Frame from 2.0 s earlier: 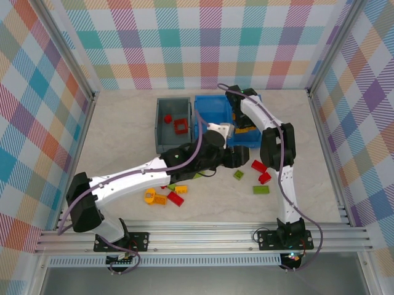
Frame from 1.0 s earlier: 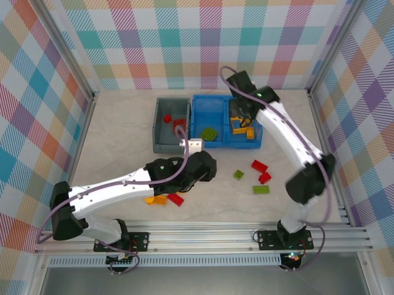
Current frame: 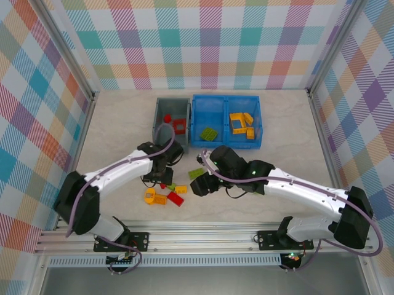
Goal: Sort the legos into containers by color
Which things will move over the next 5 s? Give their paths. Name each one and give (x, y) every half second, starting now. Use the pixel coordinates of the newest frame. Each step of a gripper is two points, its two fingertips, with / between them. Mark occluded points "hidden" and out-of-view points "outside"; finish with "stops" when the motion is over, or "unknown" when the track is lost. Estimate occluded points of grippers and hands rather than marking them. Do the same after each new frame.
small red lego: (163, 186) (162, 185) (162, 184) (165, 185) hidden hidden (167, 128) stops
robot's left gripper: (151, 179)/(164, 181) (154, 181)/(165, 187) (159, 183)/(167, 187) (163, 184)/(168, 186) (165, 152)/(172, 153) (167, 124)/(174, 124) (162, 123)/(171, 123) (159, 113)/(171, 111) (148, 148)/(163, 142) (137, 173)/(150, 165) (137, 177)/(150, 168)
robot's right gripper: (192, 187)/(203, 179) (191, 186)/(202, 178) (192, 187)/(203, 179) (191, 187)/(202, 180) (192, 175)/(203, 167) (177, 157)/(190, 150) (173, 152)/(187, 145) (183, 162)/(196, 155) (192, 194)/(201, 182) (188, 198)/(192, 185) (182, 196)/(184, 188)

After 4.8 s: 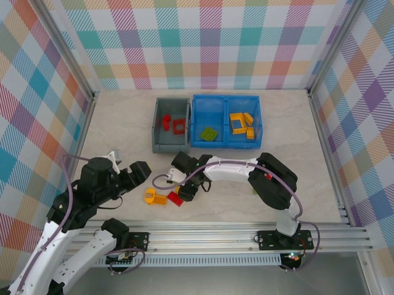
small yellow lego: (180, 190) (180, 191) (204, 168) hidden (243, 138) (242, 138) (241, 138) (241, 138) (241, 138) hidden hidden
robot's left gripper: (137, 176)/(150, 167) (138, 178)/(151, 169) (161, 170)/(175, 163) (210, 156)/(227, 155) (211, 159)/(228, 159) (218, 164)/(234, 167) (229, 166)/(244, 173) (231, 172)/(244, 179) (233, 174)/(243, 179) (225, 164)/(233, 167) (206, 118)/(214, 118)
robot's right gripper: (183, 197)/(187, 186) (183, 195)/(185, 191) (204, 175)/(207, 172) (239, 134)/(243, 134) (239, 138)/(246, 138) (244, 122)/(254, 123) (266, 143)/(281, 146) (265, 148)/(279, 151) (264, 150)/(278, 153) (256, 151)/(267, 152) (216, 153)/(226, 148)

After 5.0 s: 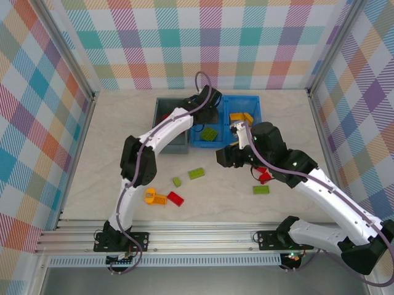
orange-yellow rectangular lego: (160, 199) (160, 199) (160, 199) hidden hidden hidden hidden hidden hidden (239, 136) (238, 136)
robot's left gripper: (206, 117)/(214, 117) (206, 123)/(216, 122) (204, 111)/(216, 110) (130, 146)/(143, 139) (97, 192)/(106, 181) (99, 200)/(108, 188) (119, 195)/(129, 185) (169, 172)/(181, 165) (208, 174)/(223, 175) (215, 174)/(230, 175) (239, 168)/(257, 169)
robot's right gripper: (216, 153)/(226, 148) (215, 152)/(226, 148) (215, 156)/(225, 151) (178, 209)/(183, 193) (161, 212)/(165, 195) (160, 205)/(162, 195) (165, 195)/(168, 187) (231, 134)/(239, 133) (234, 136)/(241, 138) (231, 133)/(241, 136) (254, 118)/(266, 120)

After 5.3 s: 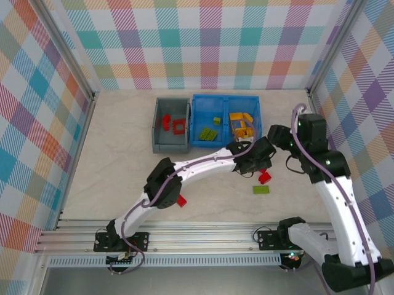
red rectangular lego: (259, 166) (259, 166) (259, 166) (254, 169) (231, 178) (173, 144) (166, 134) (164, 135) stops
robot's left gripper: (248, 166)/(264, 162) (249, 168)/(260, 160) (255, 169)/(263, 159) (255, 171)/(258, 165) (226, 177)/(229, 172) (171, 138)/(176, 135) (161, 129)/(166, 129) (160, 128)/(172, 128) (124, 130)/(142, 123) (98, 168)/(115, 159) (93, 179)/(110, 170)
robot's right gripper: (272, 130)/(287, 133) (277, 144)/(292, 148) (276, 147)/(290, 150) (276, 148)/(291, 151) (264, 150)/(277, 151) (214, 166)/(224, 159) (178, 160)/(188, 152) (181, 160)/(192, 152) (153, 184)/(165, 178) (138, 195)/(157, 193) (143, 196)/(158, 196)

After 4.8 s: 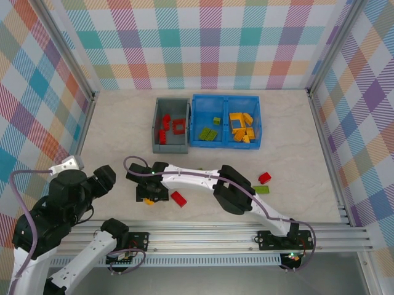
rounded yellow lego: (150, 196) (151, 195) hidden (249, 135) (239, 133) (234, 135) stops
robot's left gripper: (93, 177)/(110, 168) (95, 180)/(112, 172) (131, 163)/(145, 157) (200, 157)/(216, 156) (211, 158)/(227, 158) (212, 158)/(228, 158) (205, 168)/(221, 168) (164, 197)/(180, 191) (172, 203)/(185, 193) (176, 201)/(182, 197) (164, 148)/(170, 144)
robot's right gripper: (143, 198)/(160, 197) (147, 195)/(155, 195) (177, 153)/(186, 154) (244, 132)/(251, 135) (233, 130)/(239, 134) (231, 128)/(240, 133) (241, 129)/(253, 133) (215, 189)/(226, 183) (208, 198)/(218, 189) (209, 198)/(220, 189) (197, 185)/(207, 176)

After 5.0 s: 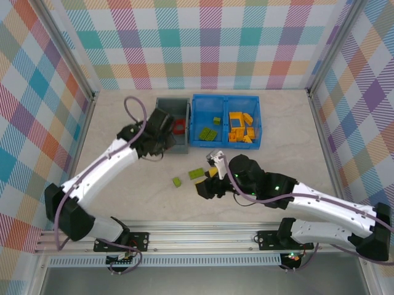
long green lego: hidden hidden hidden (261, 190) (261, 190) (261, 190) (261, 191) (245, 185) (205, 134) (204, 119) (202, 121)
robot's left gripper: (163, 145)/(169, 142) (166, 133)/(171, 132) (164, 138)/(174, 137) (162, 123)/(176, 120) (207, 175)/(221, 182) (212, 175)/(226, 183) (213, 177)/(227, 185) (202, 170)/(218, 176) (173, 145)/(192, 146) (174, 135)/(191, 132) (180, 138)/(197, 137)
robot's right gripper: (195, 184)/(205, 175) (178, 171)/(190, 160) (180, 172)/(192, 162) (217, 165)/(233, 166) (255, 178)/(267, 191) (254, 183)/(262, 196) (257, 186)/(262, 196) (251, 188)/(255, 194) (204, 141)/(211, 144) (199, 117)/(205, 119) (198, 120)/(208, 122)

